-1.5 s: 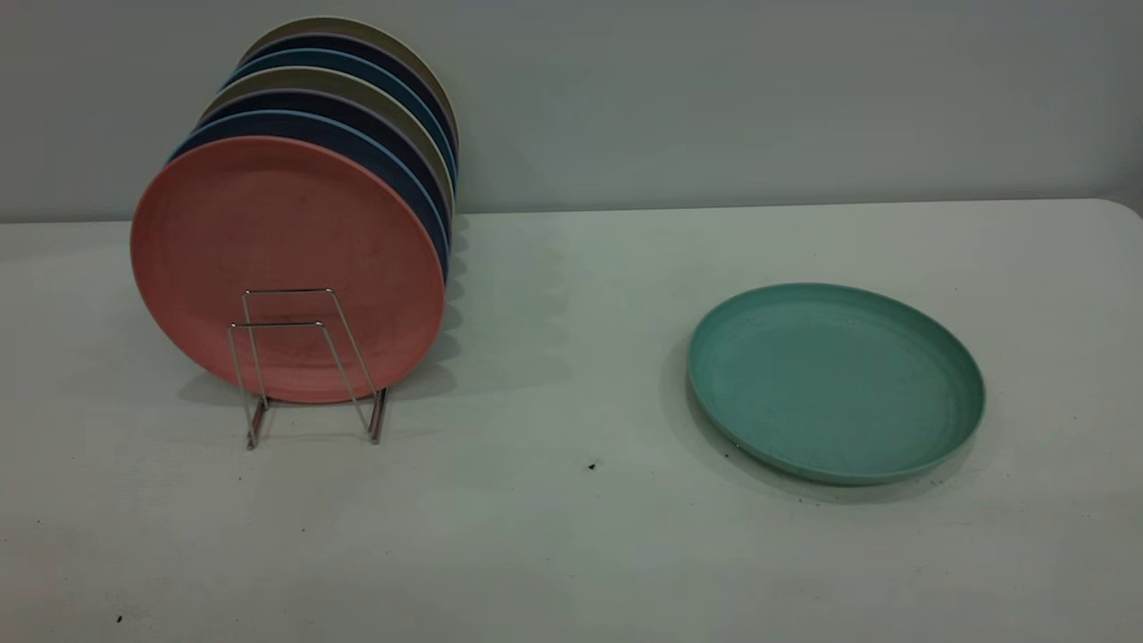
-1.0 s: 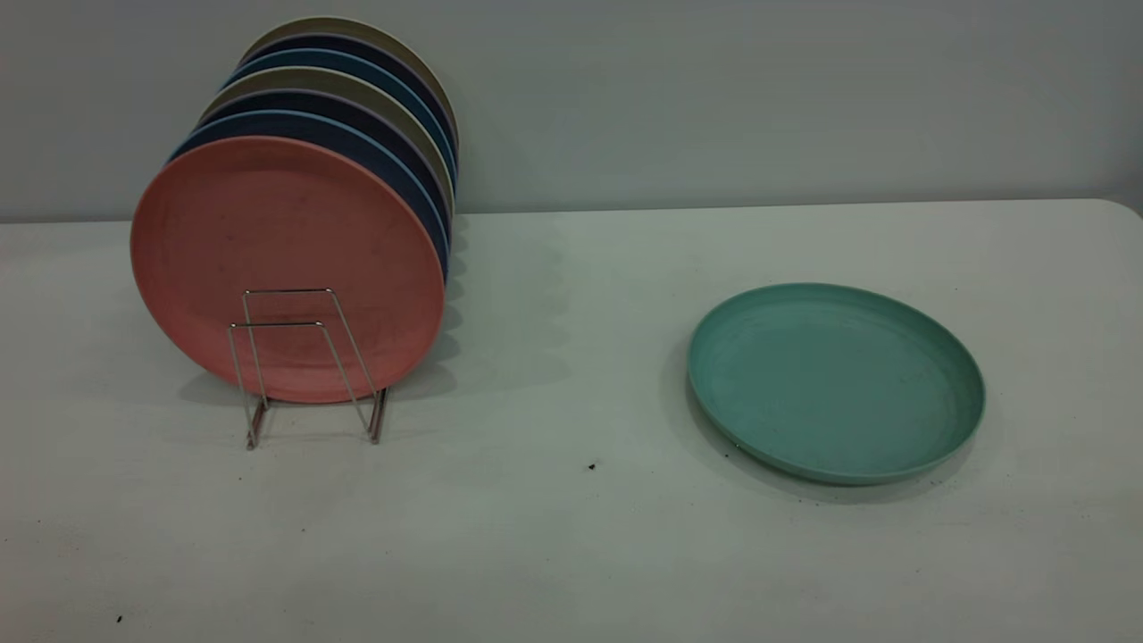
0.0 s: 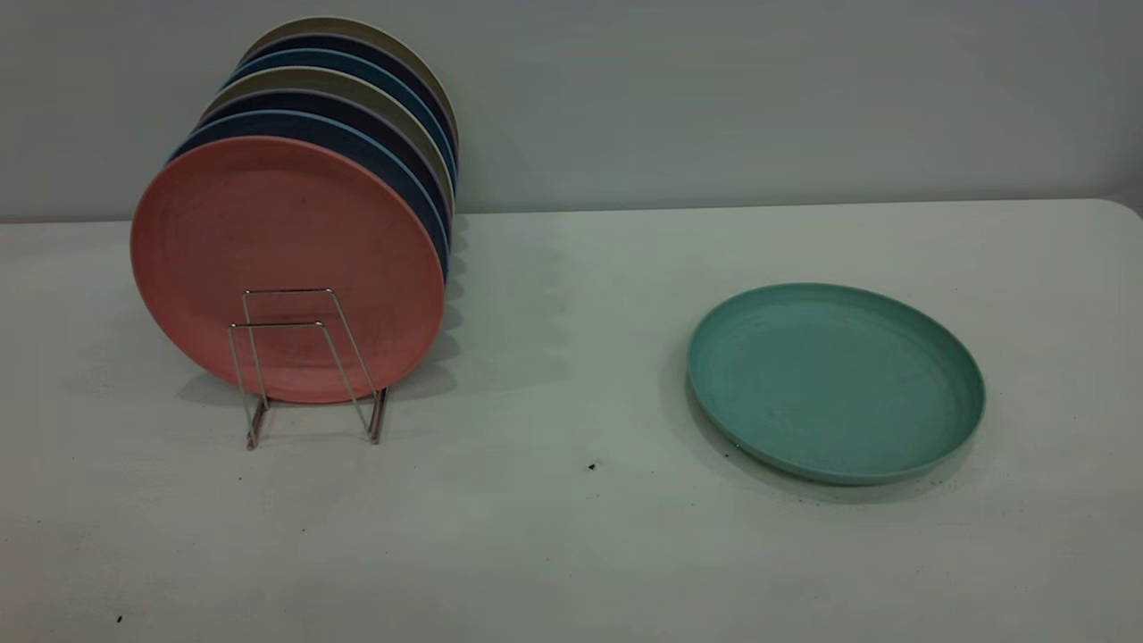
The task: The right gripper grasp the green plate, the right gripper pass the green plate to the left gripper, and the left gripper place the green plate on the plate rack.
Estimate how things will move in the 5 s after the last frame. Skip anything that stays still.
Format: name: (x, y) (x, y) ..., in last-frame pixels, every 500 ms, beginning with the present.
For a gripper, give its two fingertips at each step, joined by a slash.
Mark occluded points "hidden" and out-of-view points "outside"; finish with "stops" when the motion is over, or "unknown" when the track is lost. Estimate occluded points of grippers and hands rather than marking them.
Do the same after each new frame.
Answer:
green plate: (836, 382) (836, 382) (836, 382) (836, 382) (836, 382) (832, 381) (826, 379) (820, 377) (788, 369) (752, 357) (707, 329)
robot's left gripper: outside outside outside outside/(24, 94) (351, 196)/(418, 193) (450, 280)/(518, 289) (455, 270)/(524, 276) (455, 269)/(525, 275) (457, 268)/(528, 272) (492, 306)/(564, 296) (537, 327)/(605, 313)
robot's right gripper: outside outside outside (1014, 223)/(1093, 248) (923, 371)/(994, 394) (960, 367)/(1018, 405) (927, 387)/(977, 425) (916, 389)/(949, 420) (923, 420)/(925, 422) (866, 394)/(867, 395) (823, 344)/(824, 345)

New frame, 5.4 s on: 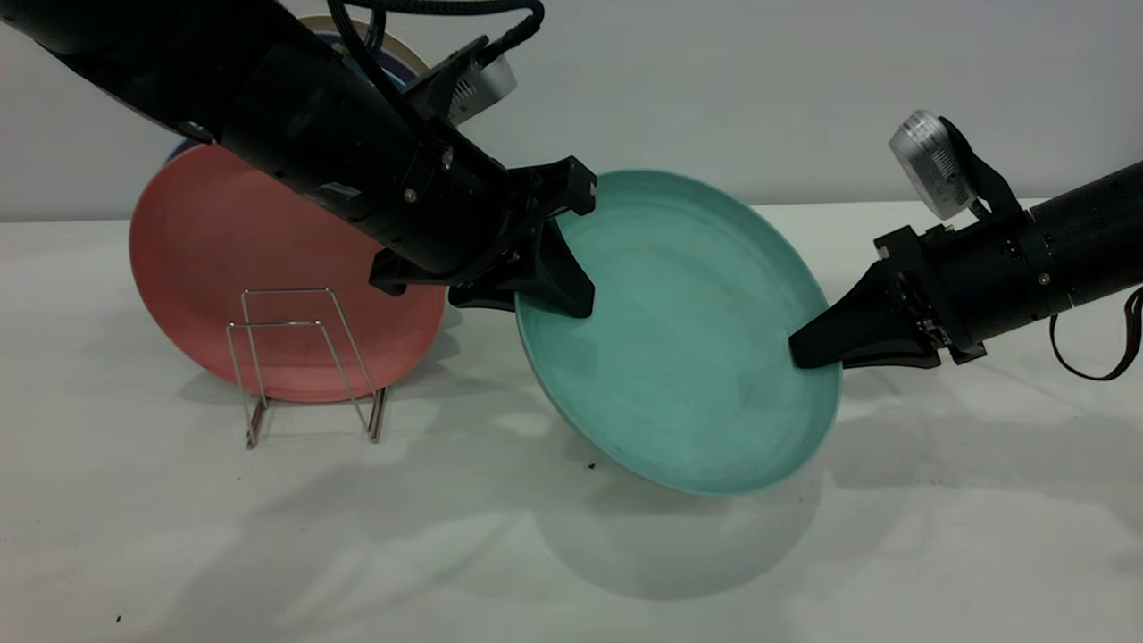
green plate: (679, 332) (660, 310) (461, 152) (211, 84) (173, 106) (188, 159) (204, 213) (227, 244) (251, 276) (270, 302) (270, 302)
robot's left gripper: (576, 309)/(588, 305) (562, 286)/(573, 283) (375, 103)/(383, 102) outside outside (151, 57)/(150, 70) (170, 112)/(169, 124) (177, 132)/(176, 148) (178, 117)/(177, 167) (135, 11)/(143, 64) outside
robot's right gripper: (799, 352)/(800, 353) (814, 233)/(833, 262) outside outside outside outside outside outside outside outside outside

